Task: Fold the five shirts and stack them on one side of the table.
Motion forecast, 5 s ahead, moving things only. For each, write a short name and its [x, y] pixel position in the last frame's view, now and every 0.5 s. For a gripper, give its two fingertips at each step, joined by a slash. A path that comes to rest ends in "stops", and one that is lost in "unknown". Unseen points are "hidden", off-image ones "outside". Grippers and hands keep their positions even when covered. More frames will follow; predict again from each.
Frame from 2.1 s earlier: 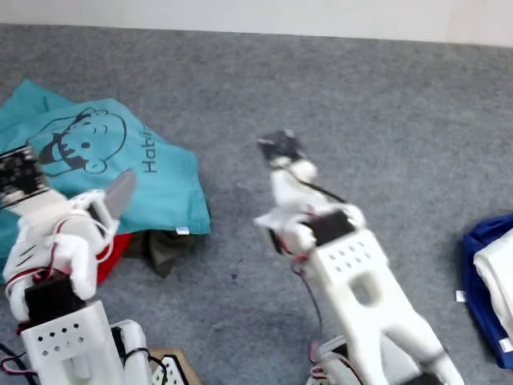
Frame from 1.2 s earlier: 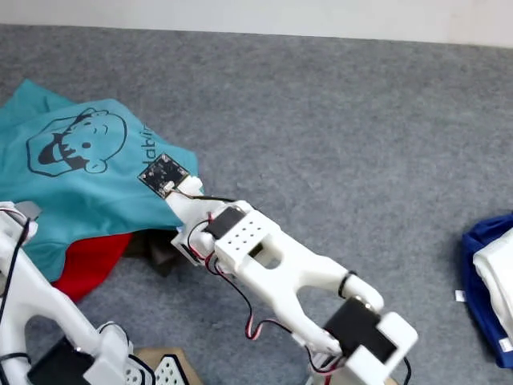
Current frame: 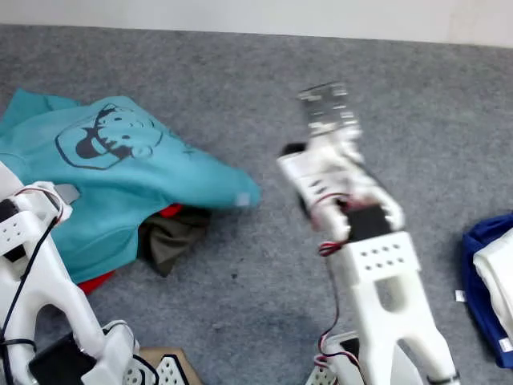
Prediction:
teal printed shirt: [108, 180] [108, 180] [108, 180] [108, 180] [107, 180] [117, 179] [179, 173] [240, 167] [237, 168] [234, 168] [232, 168]
red shirt: [76, 213] [76, 213] [76, 213] [76, 213] [76, 213] [77, 212] [81, 206] [84, 201] [75, 189] [60, 191] [21, 241]
dark olive shirt: [112, 218] [112, 218] [112, 218] [112, 218] [112, 218] [112, 218] [110, 216] [109, 213] [105, 211] [98, 208] [75, 203]
left gripper: [44, 201]/[76, 192] [58, 194]/[91, 186] [34, 201]/[67, 192] [34, 201]/[67, 192] [36, 200]/[68, 191] [43, 197]/[77, 188] [58, 190]/[95, 183] [74, 183]/[113, 178] [91, 184]/[117, 179] [104, 184]/[120, 179] outside
right gripper: [289, 149]/[300, 145] [260, 183]/[287, 167] [224, 229]/[250, 196] [215, 219]/[235, 193] [217, 199]/[222, 194] [240, 172]/[245, 168] [315, 152]/[321, 149] [390, 132]/[398, 131] [370, 135]/[377, 134] [352, 138]/[359, 136] [345, 139]/[352, 137]

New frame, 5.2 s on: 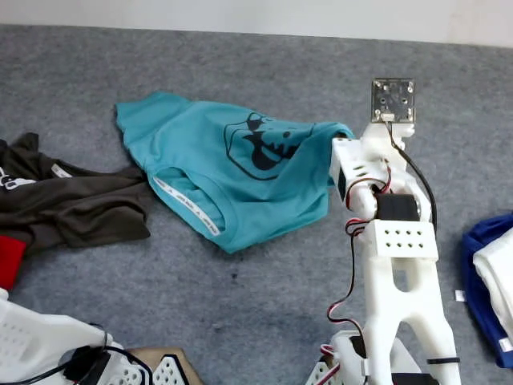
dark olive shirt: [66, 201] [66, 201] [66, 201] [65, 200] [46, 206] [18, 217] hidden [2, 222] [2, 227] [2, 232] [2, 234]
left gripper: outside outside [4, 140]/[40, 122] [51, 173]/[70, 164] [79, 192]/[88, 189] outside outside outside outside [156, 168]/[187, 163] [159, 185]/[190, 183]
right gripper: [342, 139]/[350, 137] [334, 139]/[341, 137] [329, 139]/[337, 137] stops

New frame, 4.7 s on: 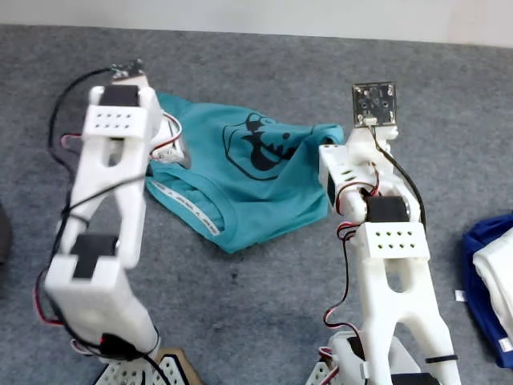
teal printed shirt: [231, 168] [231, 168] [231, 168] [231, 168] [231, 168] [230, 167] [225, 158] [218, 152] [207, 159] stops
left gripper: [156, 168]/[187, 163] [166, 201]/[196, 202] [185, 215]/[227, 224] [193, 221]/[240, 236] [197, 222]/[236, 234] [200, 219]/[206, 220] [166, 177]/[172, 178] [133, 144]/[138, 144] [100, 143]/[105, 141] [107, 155]/[112, 153] [124, 170]/[131, 168]
right gripper: [327, 142]/[334, 140] [327, 142]/[334, 140] [326, 146]/[333, 144] [325, 147]/[333, 145] [325, 147]/[333, 145] [325, 147]/[333, 145] [325, 147]/[332, 146] [324, 149]/[334, 147] [321, 154]/[347, 150] [302, 166]/[331, 161] [278, 180]/[309, 174]

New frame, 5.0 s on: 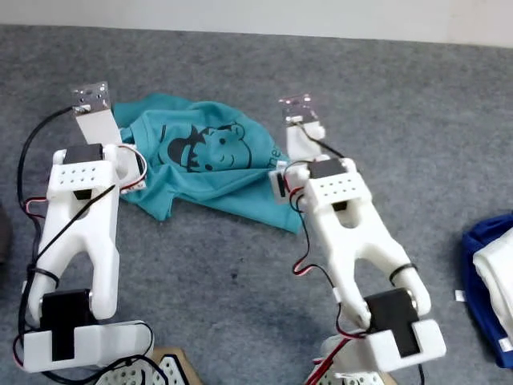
teal printed shirt: [208, 162] [208, 162] [208, 162] [207, 160] [195, 157] [194, 178] [199, 186] stops
left gripper: [124, 170]/[131, 168] [124, 170]/[131, 169] [124, 171]/[131, 169] [124, 152]/[130, 149] [118, 146]/[124, 142] [75, 132]/[80, 128] [91, 173]/[99, 170] [110, 221]/[136, 215] [120, 243]/[154, 239] [124, 243]/[152, 236] [127, 226]/[133, 224]
right gripper: [278, 180]/[309, 174] [282, 178]/[305, 173] [294, 175]/[304, 172] [305, 163]/[311, 161] [291, 153]/[298, 150] [302, 150]/[311, 146] [299, 163]/[308, 160] [290, 165]/[298, 162] stops

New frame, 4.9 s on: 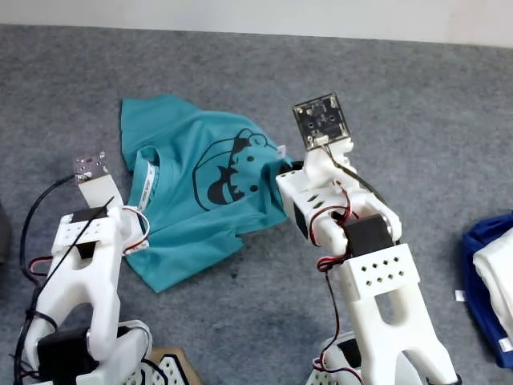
teal printed shirt: [197, 187] [194, 175] [191, 164] [188, 169] [185, 179] [186, 181] [189, 181] stops
left gripper: [131, 237]/[137, 235] [111, 182]/[118, 180] [92, 127]/[100, 124] [68, 110]/[75, 106] [42, 103]/[49, 97] [53, 106]/[71, 93] [74, 112]/[104, 89] [91, 122]/[132, 94] [99, 152]/[140, 130] [106, 181]/[147, 167] [100, 181]/[139, 164]
right gripper: [283, 167]/[291, 164] [302, 161]/[311, 159] [322, 156]/[330, 153] [319, 138]/[328, 135] [311, 117]/[320, 113] [311, 113]/[327, 110] [314, 113]/[338, 110] [313, 120]/[344, 116] [301, 149]/[334, 143] [289, 178]/[324, 170] [281, 188]/[311, 176]

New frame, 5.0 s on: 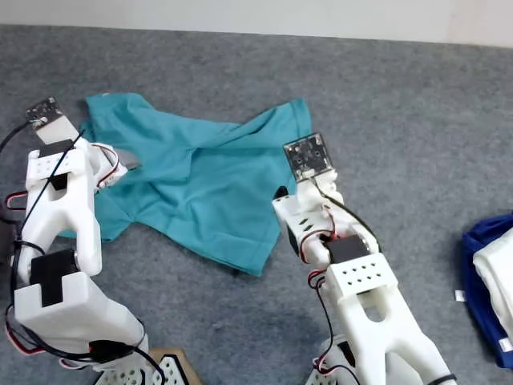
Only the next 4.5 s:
teal printed shirt: [191, 181] [191, 181] [191, 181] [191, 181] [190, 181] [189, 180] [185, 180] [178, 181] [174, 185] [172, 187]
left gripper: [100, 181]/[139, 164] [109, 176]/[132, 166] [113, 175]/[134, 166] [114, 176]/[135, 167] [119, 168]/[125, 165] [119, 156]/[126, 152] [110, 151]/[116, 148] [89, 159]/[95, 156] [71, 186]/[78, 183] [52, 200]/[59, 197]

